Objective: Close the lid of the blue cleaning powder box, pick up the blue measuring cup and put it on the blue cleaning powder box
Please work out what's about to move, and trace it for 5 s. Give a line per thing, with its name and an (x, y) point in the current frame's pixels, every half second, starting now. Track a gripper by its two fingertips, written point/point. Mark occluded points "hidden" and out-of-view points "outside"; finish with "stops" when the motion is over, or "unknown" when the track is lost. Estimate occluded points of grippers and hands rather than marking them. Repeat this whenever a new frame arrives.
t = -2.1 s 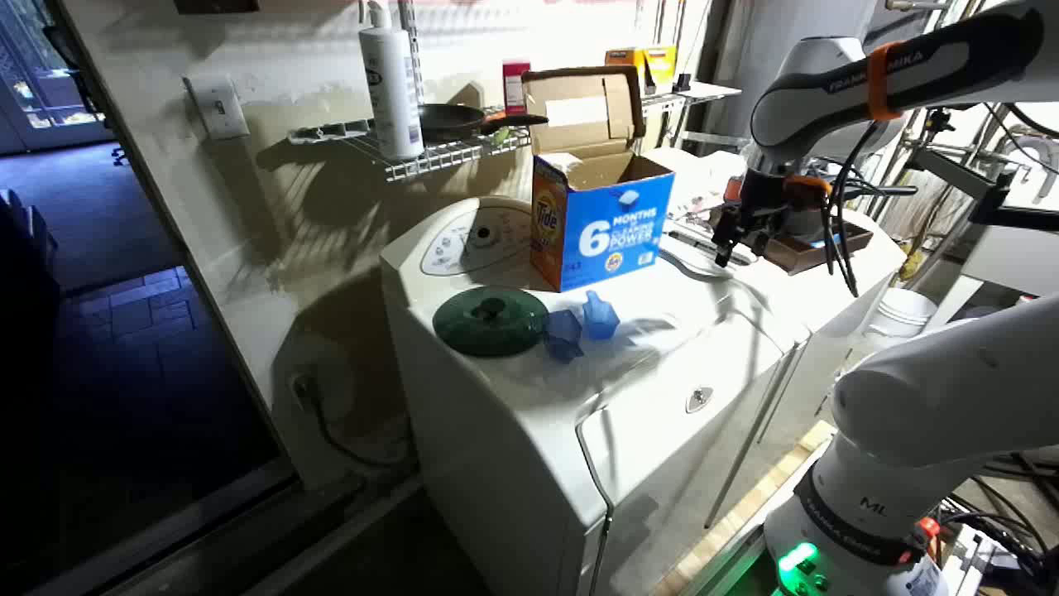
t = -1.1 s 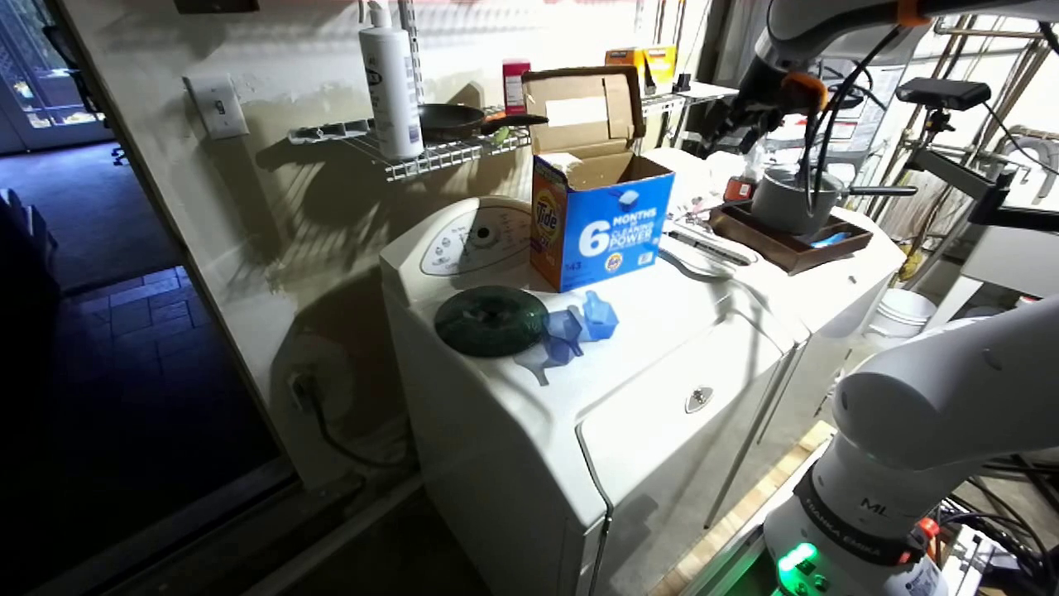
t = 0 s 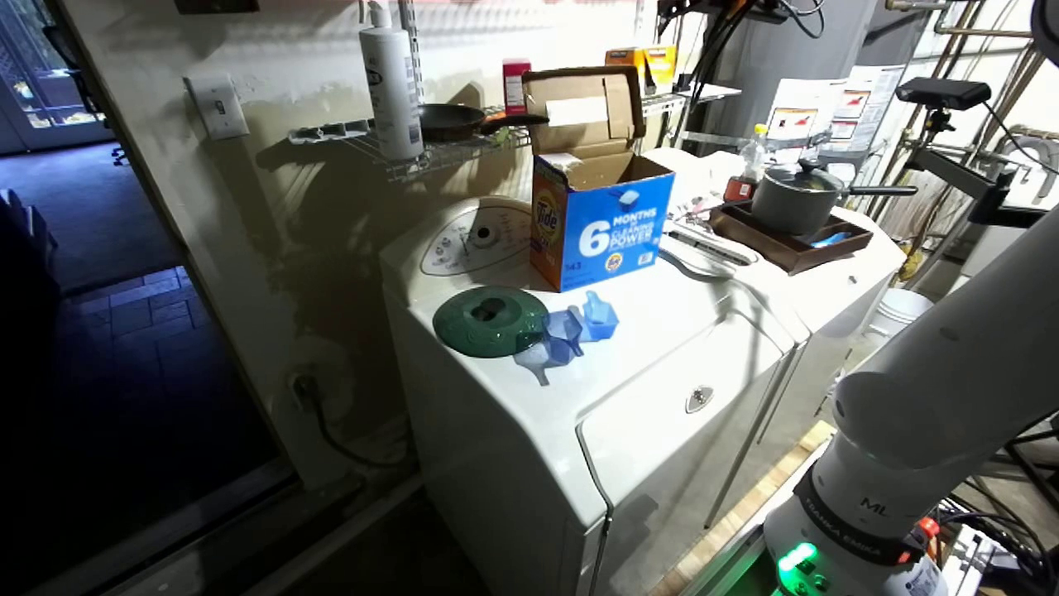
detergent box lid: (582, 109) (582, 109) (582, 109) (582, 109) (582, 109) (582, 109) (582, 109) (587, 110) (593, 113) (601, 123) (607, 145)
gripper: (702, 39)/(661, 32) (694, 42)/(654, 34) (662, 52)/(625, 48) (644, 45)/(608, 44) (631, 50)/(597, 48) (623, 54)/(590, 52) (626, 65)/(593, 63) (630, 65)/(597, 63) (646, 80)/(611, 78) (659, 95)/(622, 92) (657, 119)/(618, 117)

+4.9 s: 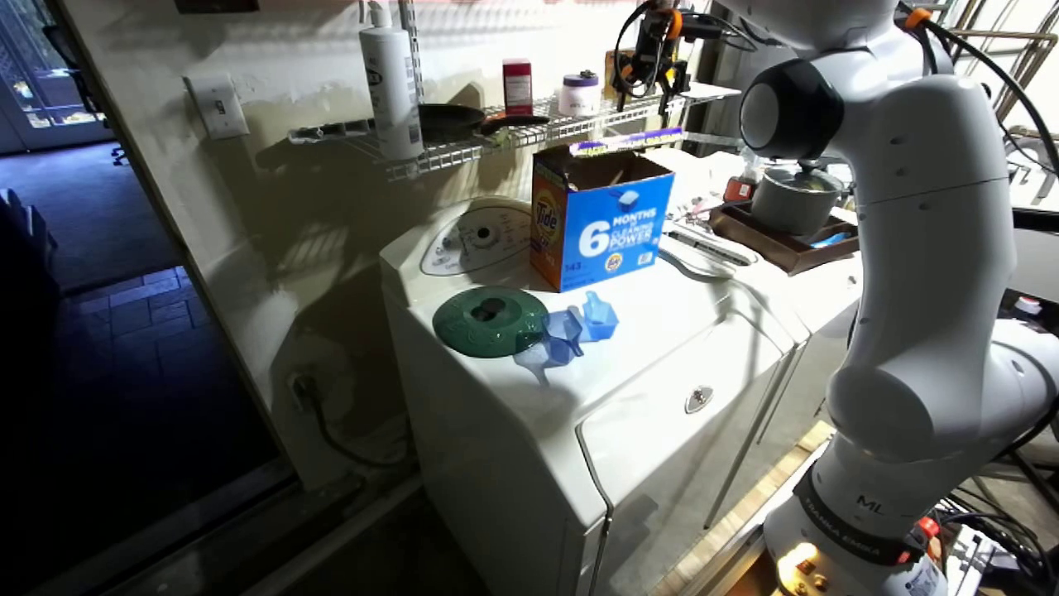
gripper: (660, 114)/(621, 111) (651, 132)/(613, 130) (641, 146)/(623, 146) (636, 157)/(635, 157) (635, 158)/(635, 158) (636, 161)/(635, 161) (635, 161)/(635, 161) (636, 159)/(630, 158) (636, 155)/(609, 153) (640, 136)/(601, 133) (658, 126)/(614, 120)

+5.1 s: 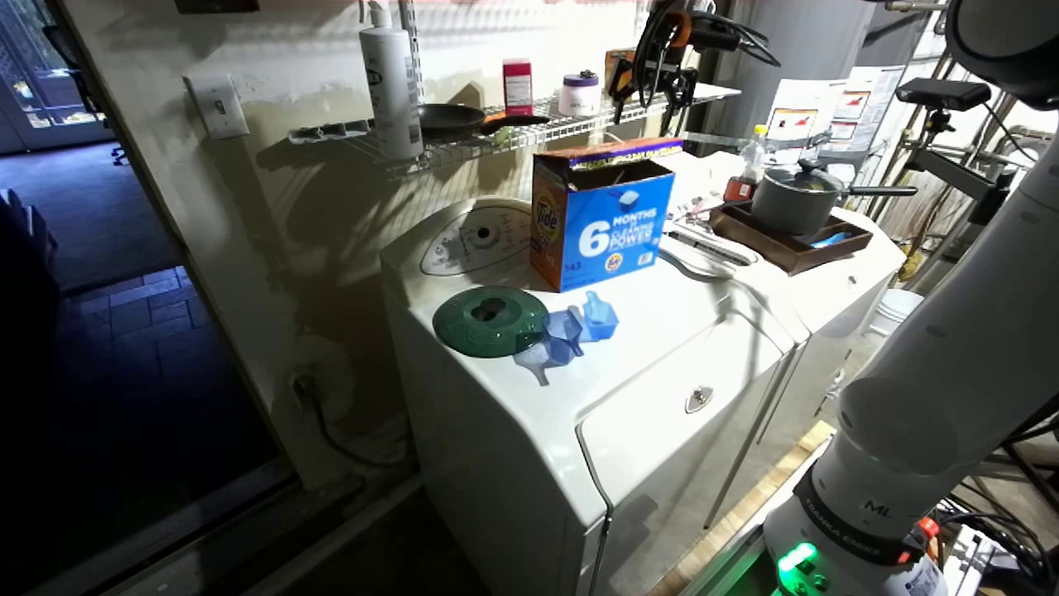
gripper: (663, 130)/(619, 124) (681, 142)/(633, 138) (683, 167)/(635, 166) (686, 237)/(641, 243) (681, 279)/(640, 287) (672, 299)/(634, 307) (660, 303)/(623, 312) (647, 299)/(612, 308) (633, 308)/(615, 313) (618, 307)/(616, 308) (619, 303)/(617, 303)

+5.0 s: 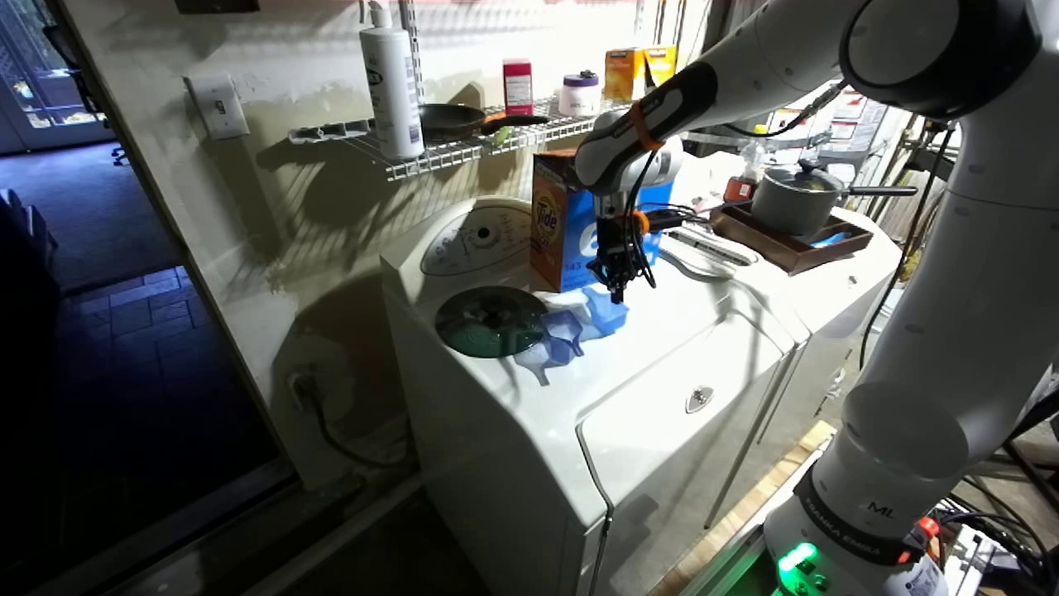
blue measuring cup: (606, 311) (622, 277) (635, 206) (629, 129) (609, 97) (594, 99) (589, 110) (594, 121) (610, 131) (624, 146) (624, 148)
gripper: (619, 303)/(617, 303) (634, 269)/(632, 270) (648, 198)/(646, 198) (647, 120)/(645, 120) (627, 87)/(625, 87) (611, 93)/(609, 92) (606, 105)/(604, 104) (608, 112)/(607, 112) (627, 124)/(626, 123) (642, 139)/(640, 138) (640, 145)/(639, 144)

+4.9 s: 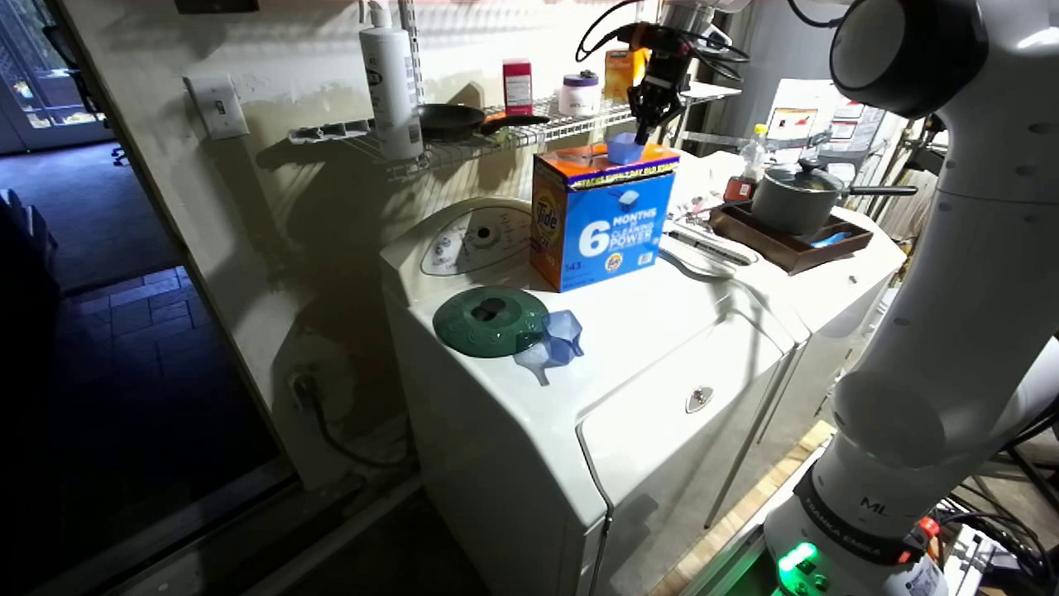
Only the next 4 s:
gripper: (641, 145)/(639, 144) (644, 153)/(637, 150) (652, 162)/(627, 154) (651, 154)/(616, 146) (648, 142)/(611, 133) (647, 126)/(609, 118) (659, 103)/(616, 99) (680, 73)/(631, 77) (692, 50)/(640, 57)

